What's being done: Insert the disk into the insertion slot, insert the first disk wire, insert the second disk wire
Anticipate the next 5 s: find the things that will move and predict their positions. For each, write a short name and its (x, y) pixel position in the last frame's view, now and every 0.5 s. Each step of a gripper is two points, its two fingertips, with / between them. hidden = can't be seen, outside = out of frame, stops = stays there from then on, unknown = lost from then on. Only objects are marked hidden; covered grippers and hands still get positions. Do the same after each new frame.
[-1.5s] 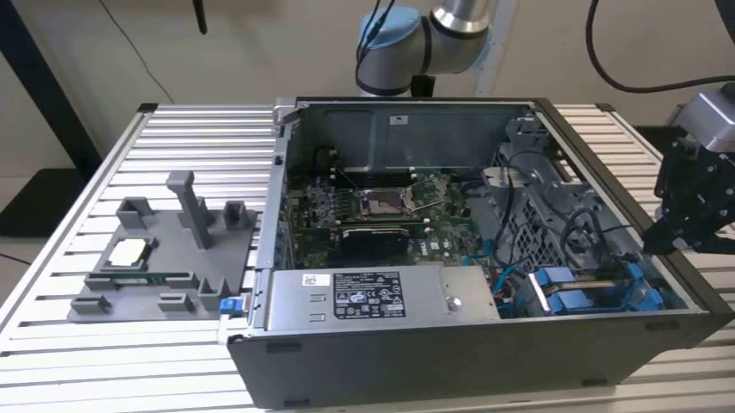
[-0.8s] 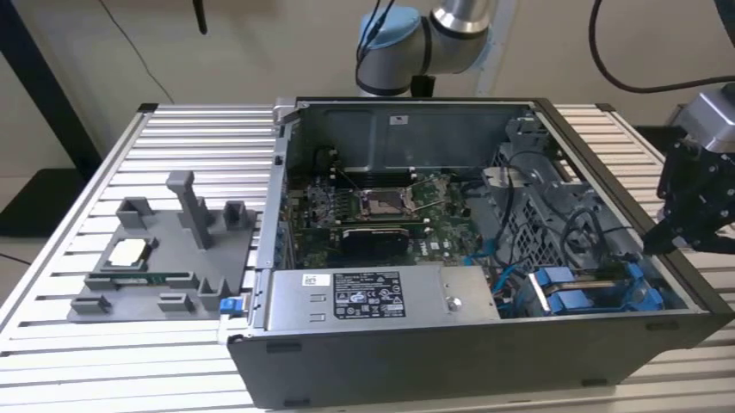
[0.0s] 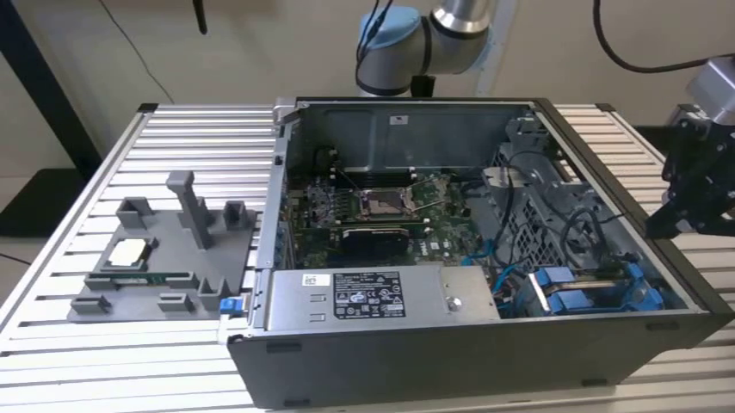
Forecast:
gripper: (657, 226)/(661, 233) (650, 221)/(654, 227) (636, 218)/(639, 224) (622, 214)/(625, 220) (604, 213)/(606, 219) (584, 218)/(586, 223) (580, 227)/(583, 232) (579, 233)/(582, 238) stops

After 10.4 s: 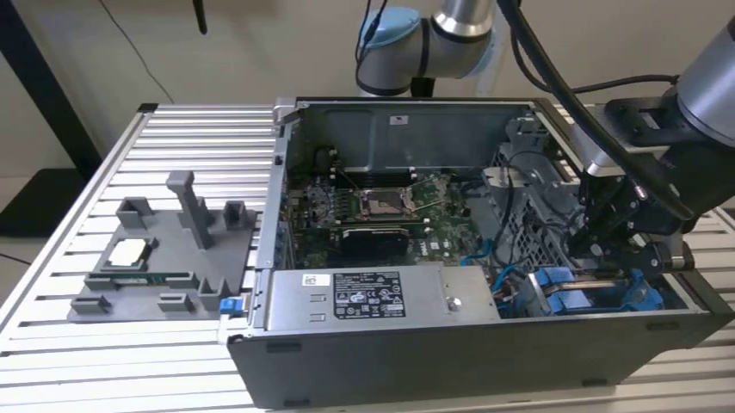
gripper: (578, 245)/(581, 251) (585, 255)/(587, 260) (592, 267)/(595, 273) (592, 268)/(596, 274) (593, 269)/(596, 274) (593, 269)/(596, 275) (593, 269)/(596, 275) (592, 270)/(596, 276) (592, 268)/(596, 274) (593, 264)/(596, 269) (595, 260)/(598, 266)

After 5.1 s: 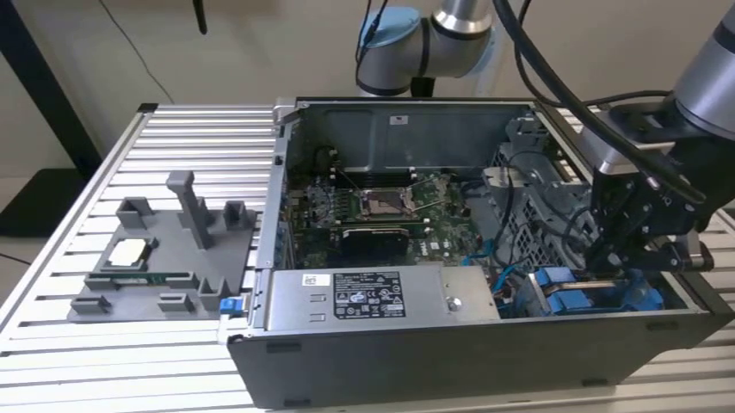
gripper: (596, 260)/(599, 265) (597, 259)/(600, 265) (597, 258)/(600, 263) (596, 259)/(599, 264) (595, 261)/(598, 266) (593, 264)/(596, 270) (591, 259)/(598, 270) (598, 248)/(605, 260) (598, 248)/(605, 259) (604, 240)/(611, 252) (608, 234)/(615, 246)

